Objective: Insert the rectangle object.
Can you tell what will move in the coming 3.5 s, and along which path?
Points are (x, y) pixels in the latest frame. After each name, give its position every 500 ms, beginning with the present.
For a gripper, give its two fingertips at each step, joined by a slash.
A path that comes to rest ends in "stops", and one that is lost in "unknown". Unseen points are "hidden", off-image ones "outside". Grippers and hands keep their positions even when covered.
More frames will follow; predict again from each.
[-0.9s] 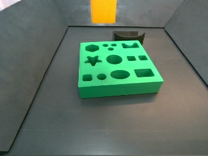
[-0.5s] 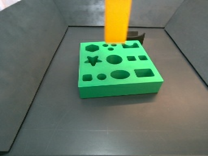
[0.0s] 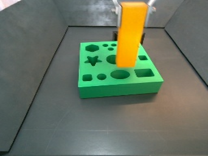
orange rectangular block: (130, 34) (139, 45) (145, 46) (150, 46) (158, 46) (157, 46) (157, 47) (156, 47)
robot gripper: (119, 27)/(146, 27) (128, 39)/(155, 38) (134, 40)/(161, 40) (140, 40)/(166, 40) (147, 40)/(174, 39) (147, 40)/(174, 39) (147, 41)/(173, 40) (146, 41)/(172, 40)

